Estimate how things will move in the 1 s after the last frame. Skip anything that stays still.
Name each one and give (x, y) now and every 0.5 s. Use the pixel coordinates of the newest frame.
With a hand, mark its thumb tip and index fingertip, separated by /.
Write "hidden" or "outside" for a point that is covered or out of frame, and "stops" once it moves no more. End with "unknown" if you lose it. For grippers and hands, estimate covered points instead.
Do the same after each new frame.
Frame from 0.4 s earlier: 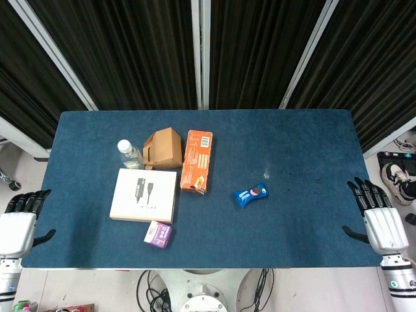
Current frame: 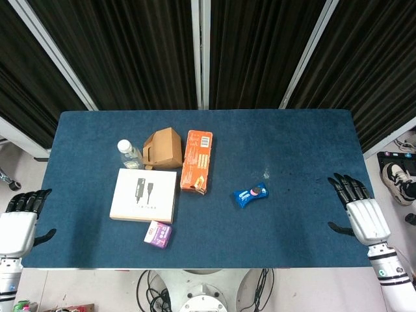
left robot hand: (56, 229)/(51, 189) (53, 229)/(47, 189) (49, 231)/(42, 190)
right robot hand: (328, 223)/(328, 178) (274, 210)/(255, 172) (255, 204)/(241, 182)

